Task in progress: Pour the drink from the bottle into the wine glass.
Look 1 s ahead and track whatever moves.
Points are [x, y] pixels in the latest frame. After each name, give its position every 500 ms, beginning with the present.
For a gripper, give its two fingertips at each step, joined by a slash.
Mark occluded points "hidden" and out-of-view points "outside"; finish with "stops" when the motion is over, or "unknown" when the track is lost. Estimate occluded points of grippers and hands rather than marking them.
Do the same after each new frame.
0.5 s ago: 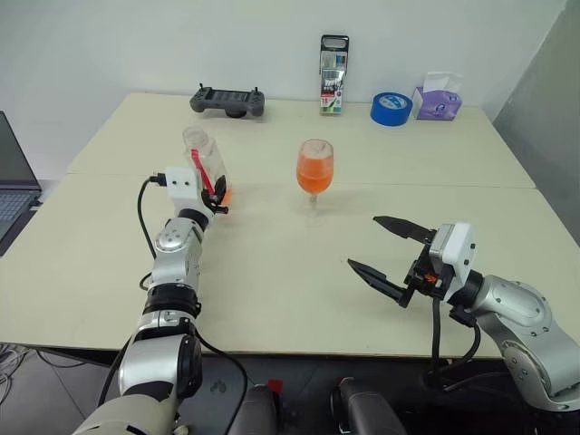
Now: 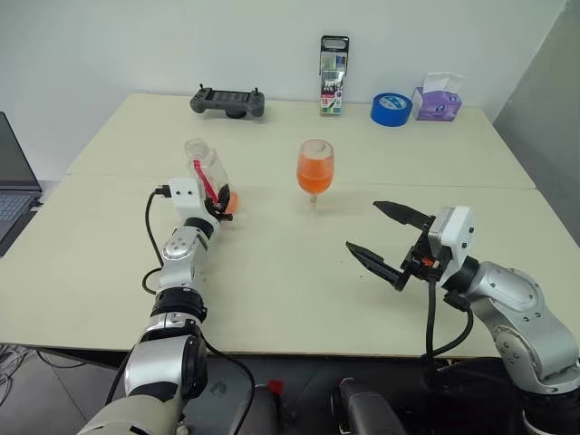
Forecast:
left gripper: [227, 184]/[190, 187] [234, 202]/[190, 203] [240, 219]/[190, 220]
right gripper: [372, 203]/[345, 242] [387, 219]/[358, 253] [402, 235]/[370, 264]

